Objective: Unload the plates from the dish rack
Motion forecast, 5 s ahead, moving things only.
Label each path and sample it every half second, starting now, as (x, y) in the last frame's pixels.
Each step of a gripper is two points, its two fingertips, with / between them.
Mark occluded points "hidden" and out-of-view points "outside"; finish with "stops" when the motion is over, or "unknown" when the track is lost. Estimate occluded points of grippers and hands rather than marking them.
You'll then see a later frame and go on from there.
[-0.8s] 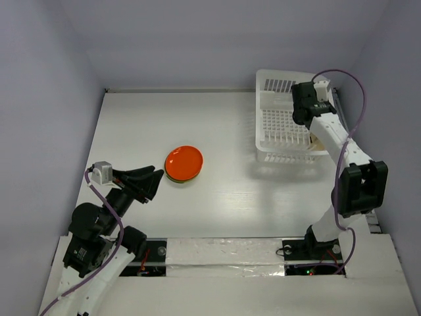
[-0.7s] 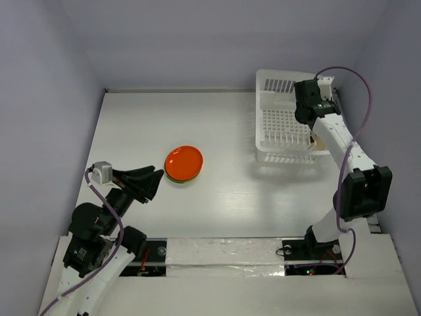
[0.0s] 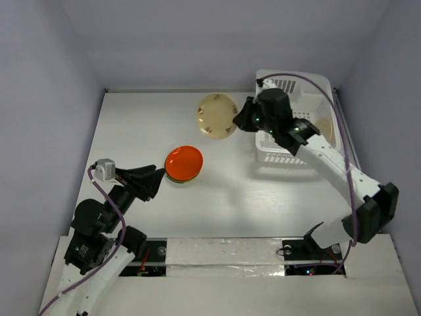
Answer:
cream plate with small floral marks: (217, 116) (185, 157) (185, 161) stops
cream plate with black patch: (321, 134) (321, 134) (321, 134) (321, 134) (321, 134) (321, 134) (321, 135) (322, 134) (324, 133) hidden (277, 100)
right gripper: (233, 119)/(234, 122) (199, 155)/(200, 157) (198, 157)/(200, 159) (241, 138)/(245, 146) (312, 135)/(318, 138) (318, 125)/(325, 128) (317, 126)/(323, 128) (316, 126)/(322, 128) (315, 127)/(319, 128) (307, 123)/(310, 124) (285, 111)/(287, 113)

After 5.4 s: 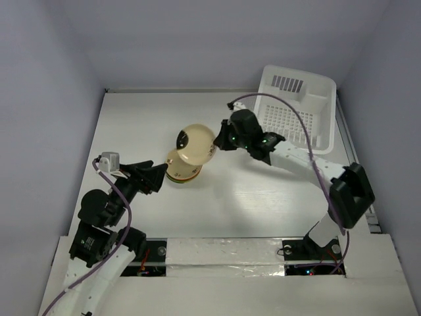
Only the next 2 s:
cream plate with black patch: (196, 144) (184, 157) (184, 162) stops
left gripper: (153, 162)/(168, 165) (151, 159)/(167, 161) (151, 159)/(166, 160) (148, 156)/(168, 159) (141, 147)/(163, 151)
right gripper: (213, 142)/(215, 144) (200, 155)/(201, 157) (195, 156)/(200, 159) (229, 144)/(235, 149) (292, 129)/(301, 126)

